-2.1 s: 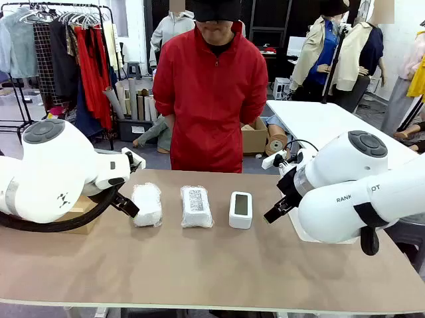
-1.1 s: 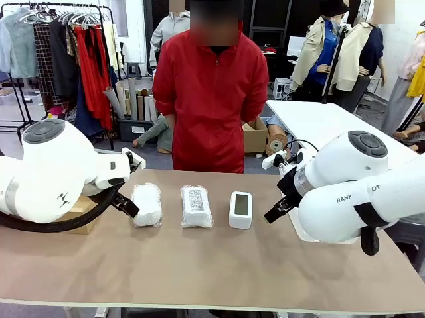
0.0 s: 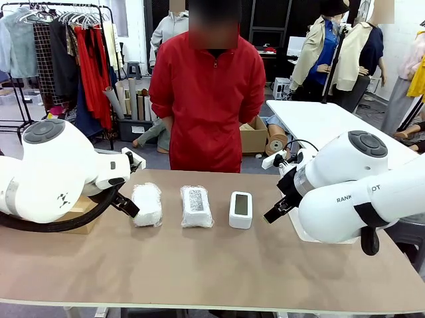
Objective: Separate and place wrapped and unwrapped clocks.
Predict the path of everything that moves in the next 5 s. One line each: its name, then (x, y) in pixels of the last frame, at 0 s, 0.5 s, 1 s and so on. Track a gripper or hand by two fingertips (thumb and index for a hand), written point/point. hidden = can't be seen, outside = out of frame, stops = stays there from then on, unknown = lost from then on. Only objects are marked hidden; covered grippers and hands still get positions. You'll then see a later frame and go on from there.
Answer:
robot's left gripper: (134, 215)/(113, 201) (138, 219)/(118, 204) (142, 210)/(126, 194) (125, 198)/(117, 181) (121, 194)/(113, 177) (118, 201)/(112, 184) (105, 192)/(108, 176) (97, 181)/(105, 166) (92, 169)/(102, 155) (92, 152)/(99, 138) (90, 140)/(95, 127)
robot's right gripper: (287, 206)/(267, 220) (285, 208)/(265, 223) (270, 207)/(252, 221) (270, 187)/(257, 198) (271, 184)/(258, 194) (269, 186)/(257, 197) (273, 174)/(269, 185) (279, 165)/(281, 174) (288, 151)/(292, 160) (296, 136)/(301, 146) (298, 125)/(303, 137)

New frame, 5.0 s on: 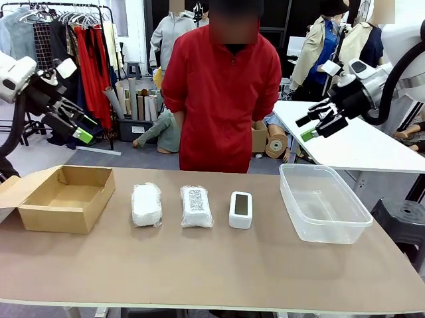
hand on the left: outside (177, 164)/(174, 168) (179, 171)/(173, 178) (175, 168)/(167, 175) (162, 158)/(155, 165) (160, 164)/(150, 173) (157, 164)/(148, 174) (154, 164)/(145, 175) (153, 163)/(145, 175) (156, 161)/(146, 172) (156, 160)/(146, 171)
robot's left gripper: (90, 140)/(95, 127) (84, 132)/(89, 119) stops
robot's right gripper: (298, 125)/(303, 137) (304, 122)/(311, 133) (306, 120)/(313, 131) stops

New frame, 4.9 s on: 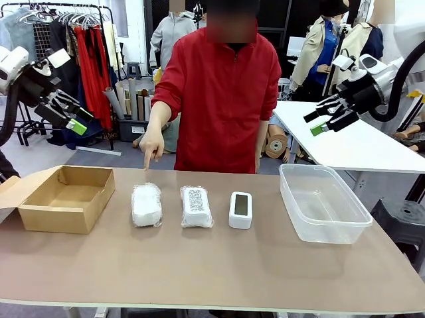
robot's left gripper: (84, 131)/(91, 119) (85, 133)/(92, 122) (108, 137)/(103, 127) (130, 154)/(119, 140) (125, 151)/(114, 138) (127, 155)/(109, 143) (127, 155)/(109, 143) (128, 156)/(109, 144) (128, 156)/(110, 144) (143, 166)/(121, 157) (163, 180)/(136, 176)

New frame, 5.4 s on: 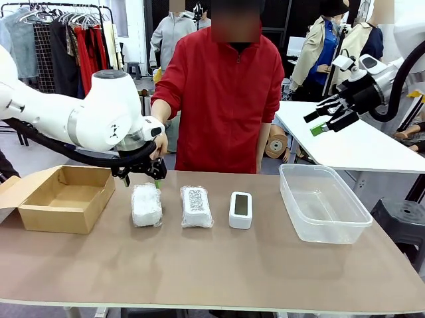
plain white bubble-wrapped clock: (147, 205) (147, 205) (147, 205) (147, 205) (147, 205) (147, 205) (147, 205) (147, 205) (144, 198) (141, 186) (139, 172)
hand on the left: (161, 157)/(147, 169) (162, 157)/(148, 169) (163, 158)/(149, 169) (164, 158)/(151, 169) (166, 160)/(154, 171) (167, 161)/(156, 171) (170, 161)/(161, 170) (173, 161)/(167, 168) (173, 162)/(168, 168) (170, 164)/(167, 170) (168, 166)/(165, 172)
robot's left gripper: (158, 186)/(131, 184) (155, 184)/(127, 182) (157, 187)/(129, 185) (159, 192)/(131, 192) (159, 195)/(132, 196) (159, 199)/(132, 201) (159, 203)/(132, 204) (159, 205)/(133, 207) (156, 206)/(134, 206) (154, 193)/(131, 191) (150, 172)/(126, 168)

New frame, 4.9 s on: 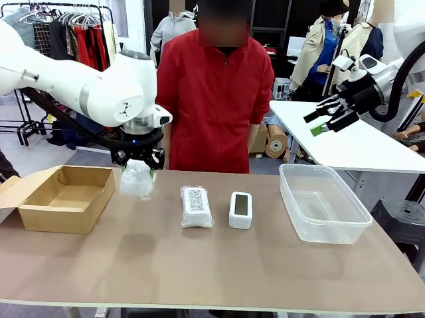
plain white bubble-wrapped clock: (137, 177) (143, 155) (149, 133) (155, 111) (155, 111) (155, 112) (143, 113) (122, 115) (104, 117) (91, 119) (79, 120)
robot's left gripper: (151, 177)/(127, 173) (155, 149)/(131, 144) (166, 121)/(142, 115) (170, 111)/(146, 104) (170, 112)/(146, 105) (170, 112)/(146, 105) (170, 112)/(146, 105) (155, 116)/(130, 109) (118, 120)/(93, 111) (98, 119)/(73, 109) (91, 123)/(66, 114)

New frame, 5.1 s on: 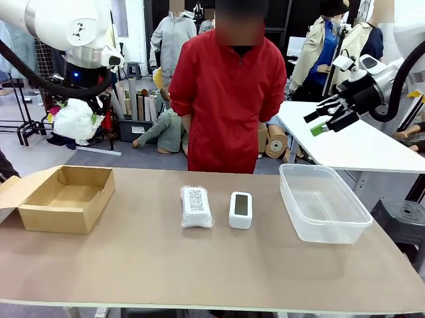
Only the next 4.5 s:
plain white bubble-wrapped clock: (76, 121) (77, 121) (68, 144) (63, 155) (59, 165) (55, 173) (54, 179) (53, 185) (54, 189) (55, 190)
robot's left gripper: (92, 123)/(67, 114) (93, 123)/(68, 114) (82, 148)/(57, 139) (72, 165)/(49, 157) (69, 172)/(46, 164) (70, 173)/(47, 165) (66, 181)/(44, 173) (65, 187)/(43, 177) (66, 192)/(45, 182) (69, 194)/(48, 183)

